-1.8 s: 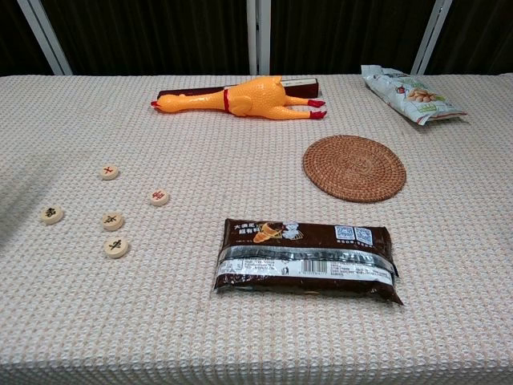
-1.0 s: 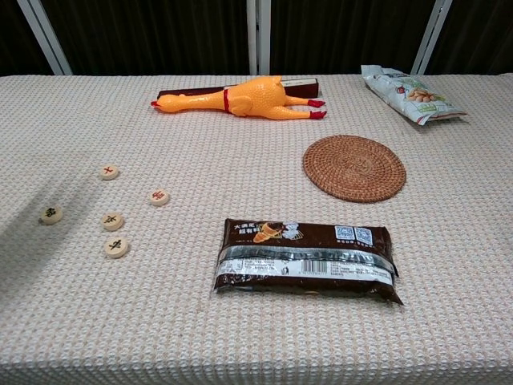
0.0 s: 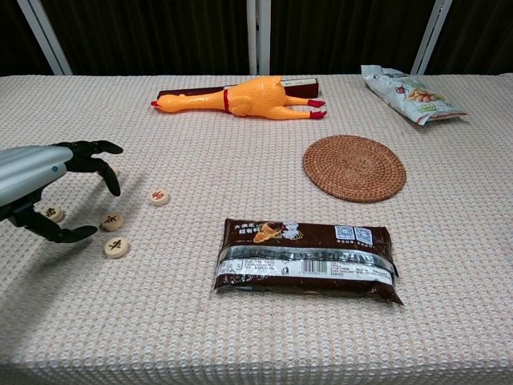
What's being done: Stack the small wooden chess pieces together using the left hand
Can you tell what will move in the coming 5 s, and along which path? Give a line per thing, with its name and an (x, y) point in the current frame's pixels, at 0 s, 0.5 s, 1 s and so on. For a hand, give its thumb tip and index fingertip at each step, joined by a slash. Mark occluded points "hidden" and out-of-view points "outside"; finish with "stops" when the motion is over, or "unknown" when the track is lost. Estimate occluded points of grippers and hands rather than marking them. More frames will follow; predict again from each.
wooden chess piece with black character: (112, 221) (112, 221) (110, 221) (105, 215) (88, 204) (50, 205) (52, 208) stops
left robot hand: (95, 229)/(118, 194) (110, 233)/(129, 203) (110, 232)/(123, 208) (107, 226)/(115, 207) (90, 215)/(98, 196) (54, 214)/(61, 196) (56, 218)/(63, 200) (51, 220)/(59, 202) (53, 219)/(66, 198) (49, 222)/(66, 197) (47, 223)/(63, 200)

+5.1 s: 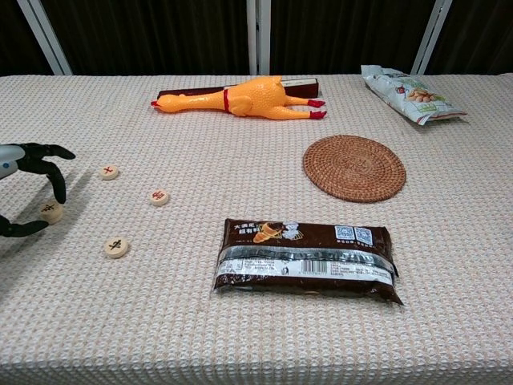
wooden chess piece with black character: (116, 247) (116, 247) (116, 247) (116, 247) (116, 248) (111, 243) (64, 204) (50, 201) (48, 204) stops
left robot hand: (46, 224)/(62, 201) (51, 217)/(75, 185) (109, 245)/(135, 210) (111, 258)/(133, 228) (113, 262)/(128, 238) (110, 256)/(121, 233) (65, 216)/(73, 195) (51, 213)/(58, 193) (48, 215)/(56, 196) (45, 217)/(58, 195) (94, 199)/(110, 175)

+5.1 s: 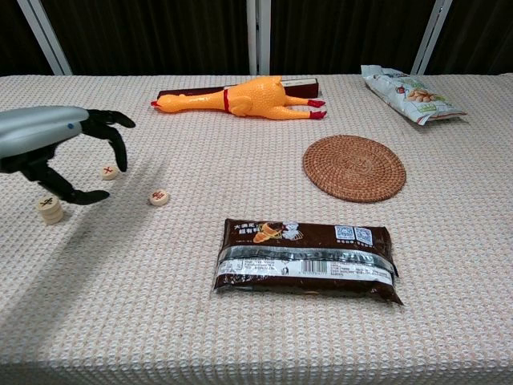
wooden chess piece with red character: (159, 197) (159, 197) (158, 199) (156, 198) (137, 190) (67, 189) (46, 197) (45, 199) stops
left robot hand: (108, 194)/(123, 170) (147, 205)/(159, 183) (155, 209)/(163, 191) (156, 208)/(162, 191) (138, 200)/(143, 182) (68, 200)/(74, 181) (48, 207)/(54, 188) (46, 210)/(52, 191) (46, 210)/(53, 190) (45, 206)/(59, 181) (74, 180)/(88, 154)

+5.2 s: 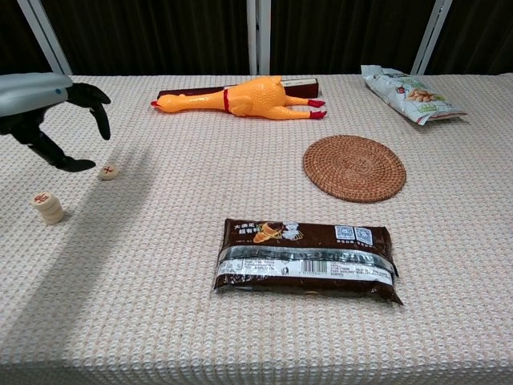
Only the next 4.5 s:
wooden chess piece with red cross-like character: (109, 172) (109, 172) (109, 172) (109, 172) (108, 172) (109, 163) (64, 164) (36, 184) (33, 194) (36, 195)
left robot hand: (94, 164)/(107, 138) (105, 171)/(111, 149) (107, 178)/(113, 158) (106, 183)/(109, 164) (107, 181)/(108, 165) (107, 171)/(108, 154) (62, 173)/(65, 155) (33, 194)/(36, 174) (29, 204)/(33, 184) (34, 205)/(37, 185)

